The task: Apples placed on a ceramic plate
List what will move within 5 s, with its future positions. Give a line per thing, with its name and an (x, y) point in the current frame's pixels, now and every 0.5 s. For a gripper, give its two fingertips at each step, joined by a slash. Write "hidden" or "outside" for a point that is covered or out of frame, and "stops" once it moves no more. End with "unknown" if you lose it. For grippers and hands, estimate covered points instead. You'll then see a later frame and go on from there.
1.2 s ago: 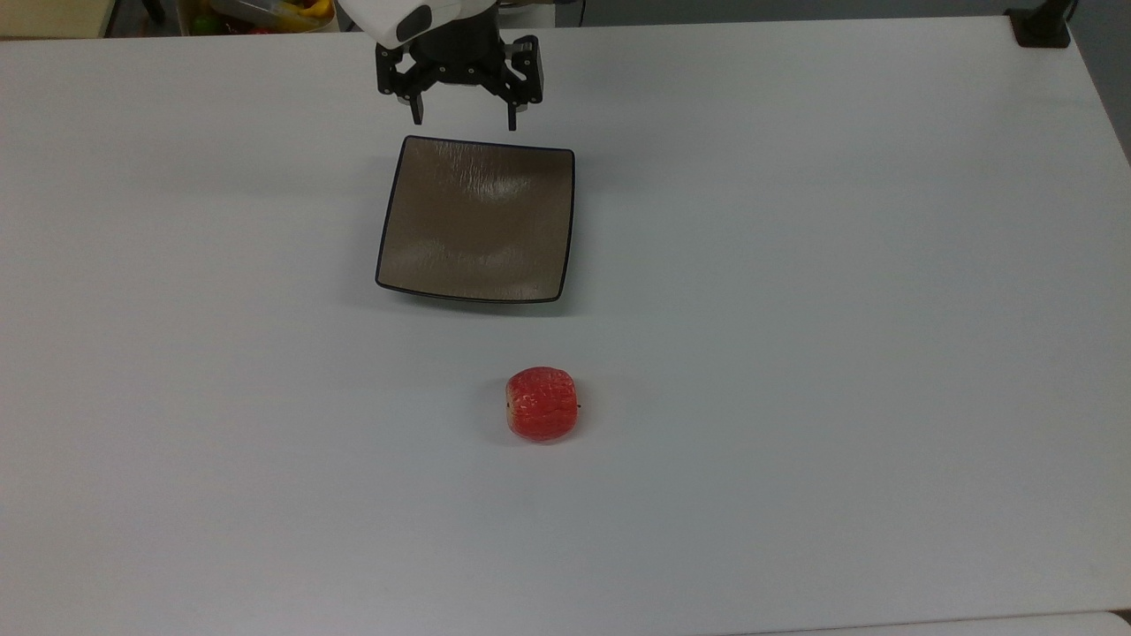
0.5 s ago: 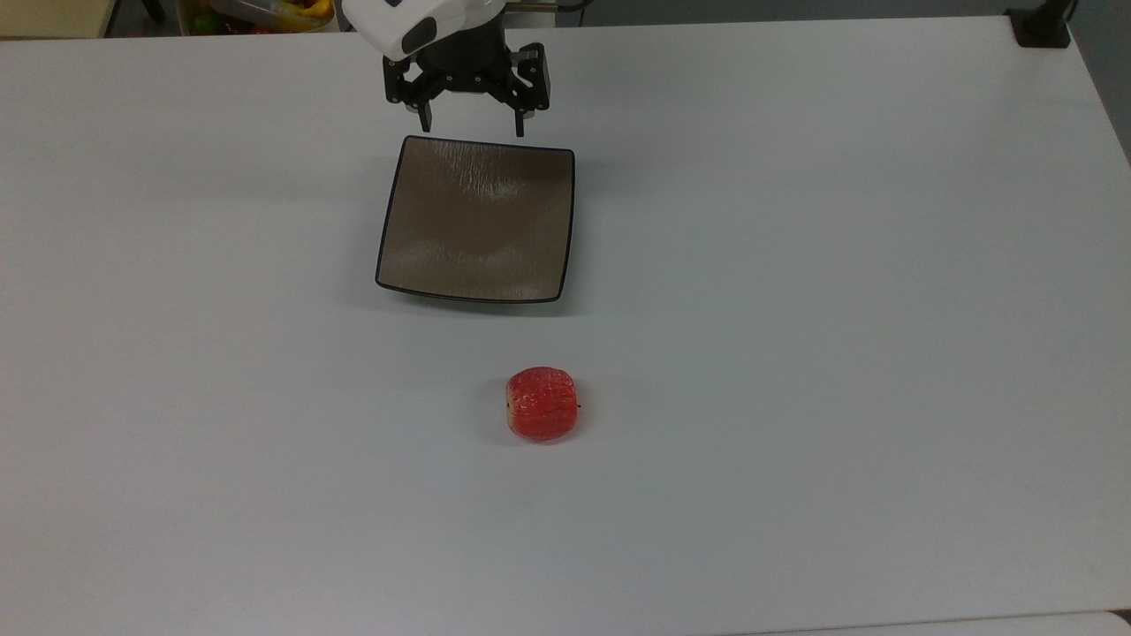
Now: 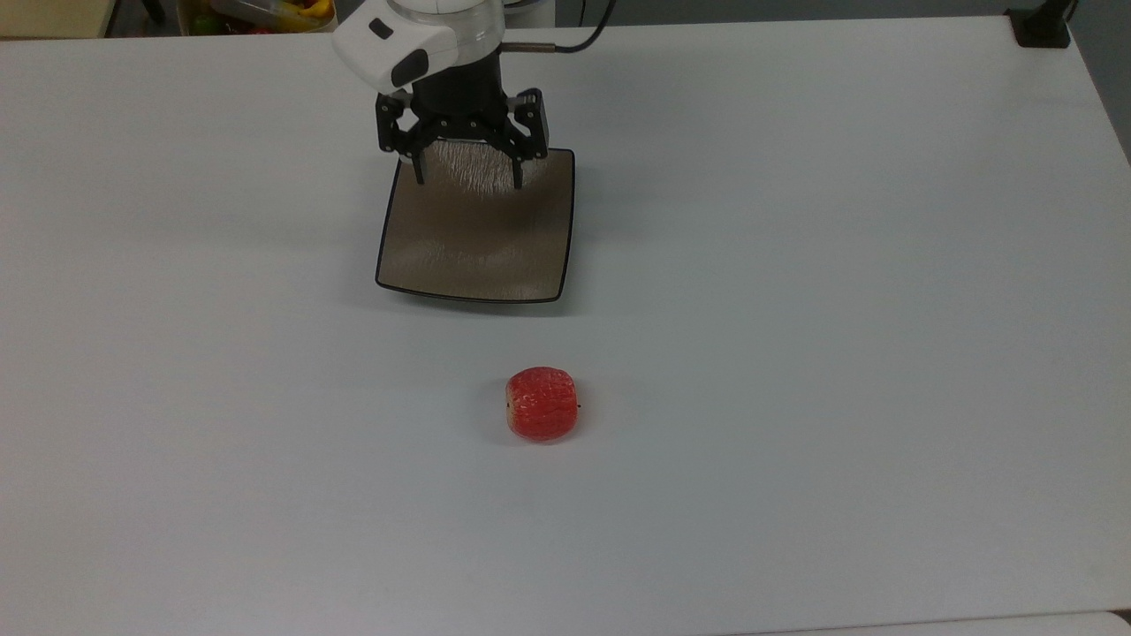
red apple: (543, 405) (543, 405) (543, 405) (543, 405) (544, 405) (538, 405) (518, 404) (509, 325) (500, 249) (497, 221) (505, 224)
gripper: (428, 179)/(516, 183) (464, 274)/(555, 275) (502, 347)/(590, 345) (513, 388)/(596, 384) (509, 395)/(590, 391) (513, 405)/(573, 402) (484, 402)/(547, 401) (472, 322)/(538, 322) (479, 252)/(543, 252) (478, 243)/(559, 242) (486, 222)/(566, 223)

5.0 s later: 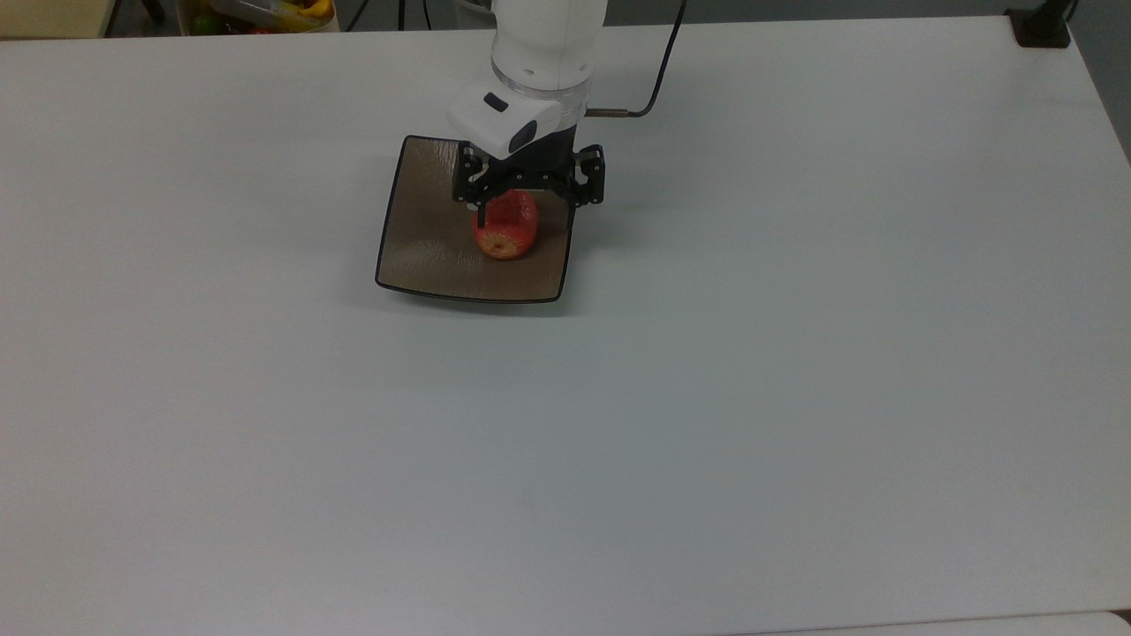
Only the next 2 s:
gripper: (485, 223)/(565, 224) (450, 121)/(533, 117) (445, 114)/(530, 109) (412, 102)/(500, 99) (403, 107)/(490, 106)

